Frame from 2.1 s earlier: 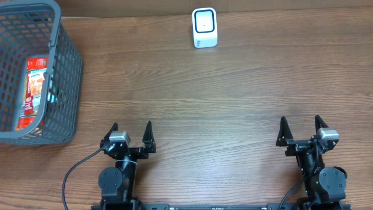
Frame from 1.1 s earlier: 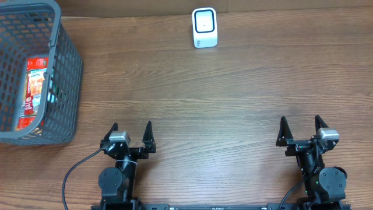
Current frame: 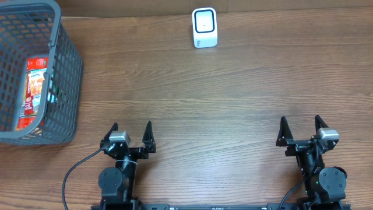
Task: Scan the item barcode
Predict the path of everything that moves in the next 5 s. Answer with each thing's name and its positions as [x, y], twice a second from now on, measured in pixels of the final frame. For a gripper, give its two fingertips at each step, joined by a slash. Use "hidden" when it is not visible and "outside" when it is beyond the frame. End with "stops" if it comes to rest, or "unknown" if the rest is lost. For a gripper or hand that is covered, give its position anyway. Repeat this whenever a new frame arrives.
left gripper: [115, 122]/[150, 121] [115, 122]/[150, 121] [115, 122]/[150, 121] [119, 123]/[153, 123] [129, 127]/[162, 132] [114, 124]/[153, 129] [104, 96]/[149, 98] [92, 73]/[135, 72] [36, 36]/[70, 32] [0, 51]/[16, 48] [8, 69]/[28, 65]

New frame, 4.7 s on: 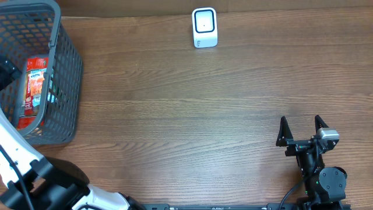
small orange tissue pack: [37, 82] [37, 82] [37, 82] [37, 82] [37, 82] [37, 74] hidden [61, 42] [150, 73] hidden hidden
teal packet: [41, 88] [41, 88] [41, 88] [41, 88] [41, 88] [38, 81] hidden [70, 42] [152, 77] [211, 105] [234, 110]
jar with green lid: [52, 91] [52, 91] hidden hidden hidden hidden hidden [85, 51] hidden hidden hidden
left gripper: [0, 65]/[10, 61] [14, 71]/[40, 68] [24, 76]/[49, 77] [27, 79]/[49, 80] [29, 82]/[49, 83] [26, 77]/[47, 78] [0, 47]/[7, 44] [51, 52]/[92, 51] [136, 77]/[165, 80] [200, 100]/[224, 112] [224, 112]/[245, 122]

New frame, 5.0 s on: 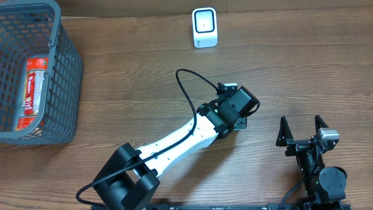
teal packet: [234, 110] [238, 114] [241, 118] [239, 118] [238, 118] [235, 121] [225, 117] [215, 115] [211, 120] [219, 128] [217, 130]
jar with green lid: hidden hidden hidden hidden hidden hidden hidden [234, 122] [235, 122] [240, 124] [241, 124]
left gripper: [224, 112]/[245, 122] [227, 115]/[249, 126] [229, 118]/[252, 130] [225, 117]/[257, 131] [224, 116]/[255, 134] [226, 111]/[254, 128] [219, 106]/[246, 121] [211, 105]/[235, 116] [202, 115]/[223, 123] [209, 121]/[229, 129] [208, 124]/[228, 133]

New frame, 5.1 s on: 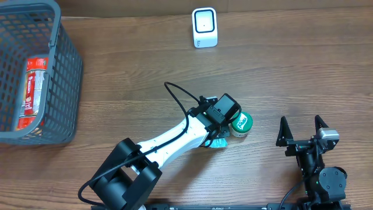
grey plastic basket: [36, 72] [36, 72] [36, 72] [36, 72] [36, 72] [36, 72] [36, 72] [36, 71] [37, 69] [39, 63] [39, 64]
long red spaghetti pack: [33, 94] [33, 94] [33, 94] [33, 94] [33, 94] [33, 94] [33, 94] [35, 89] [37, 82] [28, 44] [38, 58]
left gripper: [207, 125]/[227, 133] [207, 126]/[229, 133] [125, 51]/[159, 52] [61, 26]/[98, 24] [41, 51]/[73, 50] [21, 76]/[47, 76] [19, 91]/[42, 91] [24, 88]/[46, 90] [26, 80]/[46, 82] [12, 50]/[37, 50] [17, 65]/[50, 63]

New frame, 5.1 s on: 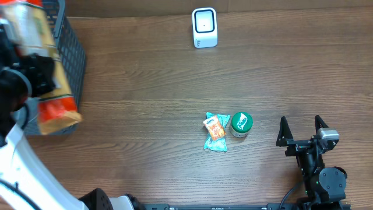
long red spaghetti pack: [40, 61] [128, 86] [182, 113] [186, 121] [186, 124] stops
left gripper: [17, 68]/[52, 65] [112, 83]/[136, 86] [171, 108]/[190, 112] [176, 117]/[196, 122] [172, 105]/[195, 111] [131, 73]/[155, 84] [112, 70]/[135, 81] [108, 71]/[132, 82] stops
right gripper: [283, 116]/[317, 115] [283, 116]/[317, 115] [283, 116]/[317, 115] [283, 116]/[317, 115] [283, 116]/[317, 115] [283, 116]/[317, 115] [281, 117]/[314, 114] [286, 115]/[323, 113] [289, 111]/[328, 109] [265, 100]/[298, 94] [244, 102]/[273, 94]

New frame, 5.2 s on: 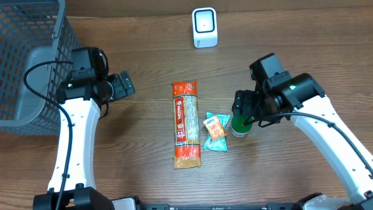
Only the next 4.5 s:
small orange tissue pack: [214, 127] [214, 127] [214, 127] [214, 127] [213, 128] [212, 129] [213, 130] [214, 131] [211, 132] [206, 134]
right gripper: [236, 105]/[263, 98] [227, 112]/[253, 103] [219, 118]/[242, 109] [210, 125]/[231, 114] [209, 126]/[228, 116] [208, 127]/[225, 118] [205, 129]/[223, 121] [204, 130]/[222, 123] [201, 131]/[220, 124] [198, 132]/[217, 126]

